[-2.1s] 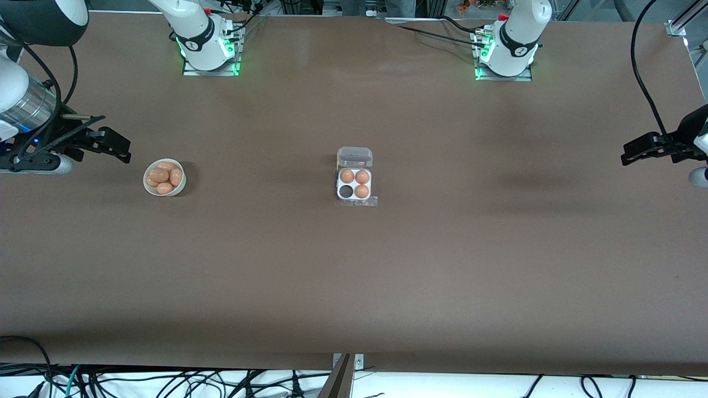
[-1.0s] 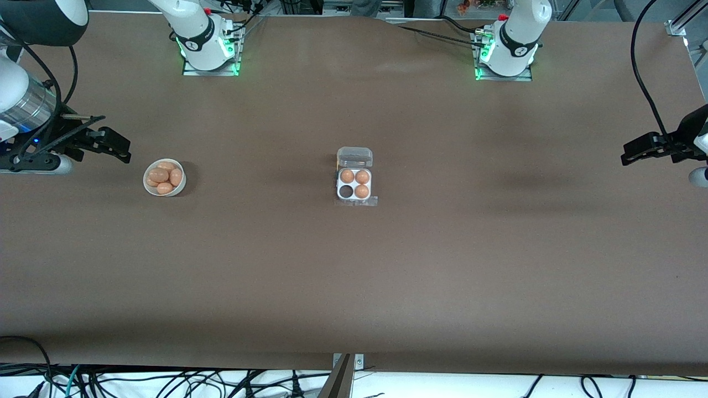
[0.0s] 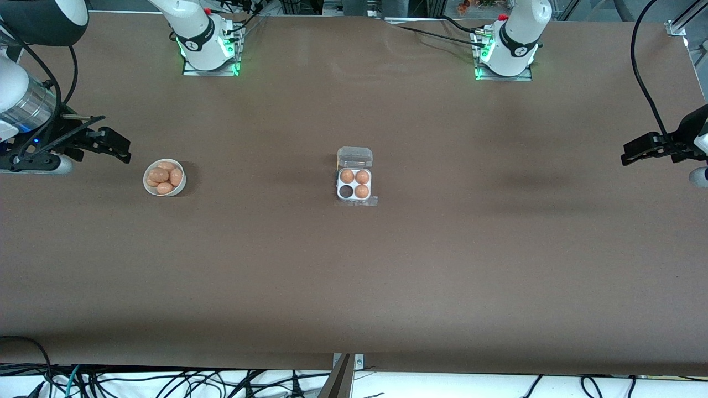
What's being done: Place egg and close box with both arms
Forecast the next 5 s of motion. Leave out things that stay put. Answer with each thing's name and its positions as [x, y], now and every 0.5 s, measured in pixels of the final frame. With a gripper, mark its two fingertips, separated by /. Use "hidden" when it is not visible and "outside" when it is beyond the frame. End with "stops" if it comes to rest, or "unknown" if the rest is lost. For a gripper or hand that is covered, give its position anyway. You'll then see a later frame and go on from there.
brown egg: [159, 175] [159, 175] [159, 175] [159, 175] [159, 175] [159, 175] [159, 175] [159, 175] [159, 175] [158, 176] [182, 179]
robot's right gripper: [83, 158]/[127, 159] [83, 158]/[127, 159] [96, 167]/[138, 167] [112, 184]/[147, 186] [128, 180]/[159, 180] [138, 178]/[168, 177] [143, 177]/[172, 174] [151, 175]/[169, 174] [154, 174]/[168, 173] [152, 175]/[167, 174] [169, 180]/[185, 179]

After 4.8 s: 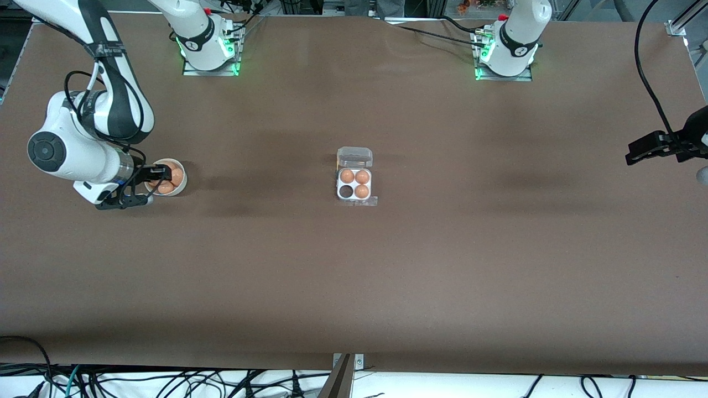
brown egg: [156, 178] [208, 180] hidden hidden [340, 184] [342, 186] [344, 188] stops
robot's left gripper: [629, 160]/[676, 157] [629, 160]/[676, 157] [629, 160]/[676, 157] [629, 160]/[676, 157] [629, 160]/[676, 157] [627, 161]/[673, 158] [619, 159]/[665, 156] [614, 158]/[661, 157] [608, 159]/[652, 158] [578, 158]/[617, 157] [533, 141]/[540, 142]
robot's right gripper: [152, 178]/[168, 176] [199, 177]/[216, 177] [270, 172]/[286, 175] [317, 168]/[332, 173] [332, 175]/[347, 180] [337, 179]/[351, 184] [339, 181]/[353, 185] [340, 182]/[354, 186] [334, 179]/[359, 187] [333, 183]/[361, 192] [317, 190]/[346, 199]

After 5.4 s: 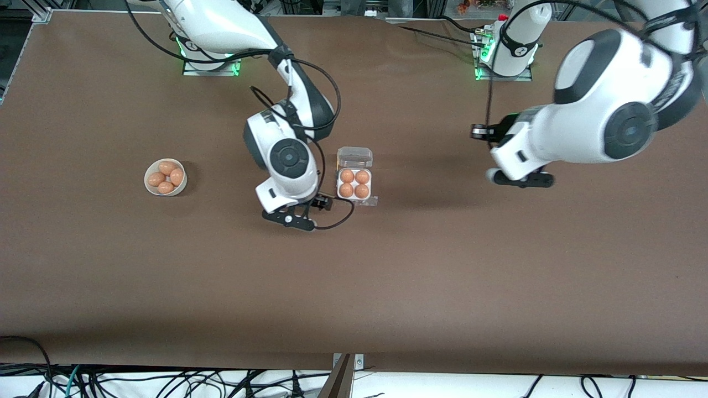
robot's left gripper: [476, 133]/[476, 134] [422, 121]/[422, 121] [383, 118]/[383, 118] [364, 118]/[365, 118] [356, 126]/[356, 126] [355, 134]/[355, 134] [358, 151]/[358, 151] [374, 167]/[375, 167] [419, 197]/[439, 194] [466, 215]/[504, 207] [542, 228]/[583, 218]
robot's right gripper: [288, 198]/[319, 206] [256, 210]/[289, 215] [185, 215]/[222, 216] [109, 171]/[151, 172] [73, 145]/[117, 147] [70, 156]/[114, 156] [76, 158]/[119, 158] stops

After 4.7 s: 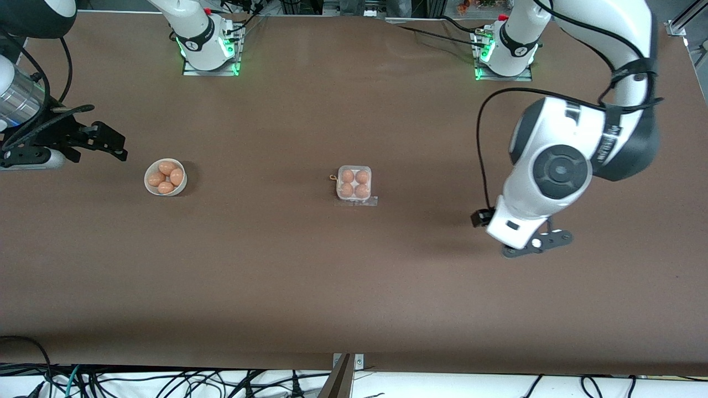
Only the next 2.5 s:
robot's left gripper: [483, 222]/[521, 212] [581, 221]/[625, 211] [627, 190]/[674, 183] [631, 161]/[677, 156] [617, 150]/[661, 145] [620, 151]/[664, 147]

